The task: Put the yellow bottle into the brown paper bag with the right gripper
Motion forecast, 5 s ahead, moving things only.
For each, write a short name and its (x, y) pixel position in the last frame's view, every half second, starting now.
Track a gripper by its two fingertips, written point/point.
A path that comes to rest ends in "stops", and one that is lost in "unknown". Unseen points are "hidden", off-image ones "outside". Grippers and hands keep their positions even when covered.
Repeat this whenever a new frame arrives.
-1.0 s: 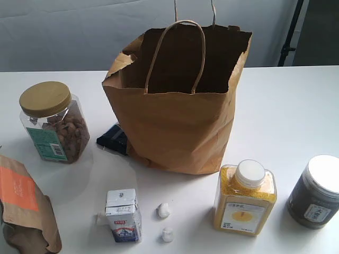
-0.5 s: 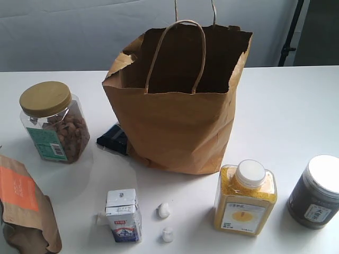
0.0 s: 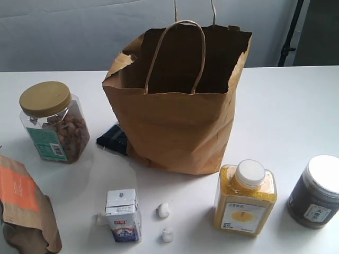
yellow bottle with white cap: (245, 199) (245, 199) (245, 199) (242, 188) (238, 172) (262, 74) (262, 20) (227, 32) (204, 40) hidden hidden
robot's right gripper: outside (258, 187)/(277, 133) (231, 208)/(246, 158) (240, 215)/(249, 185) (241, 187)/(264, 160) (326, 86)/outside outside outside (189, 24)/(218, 13) (181, 15)/(222, 0) outside

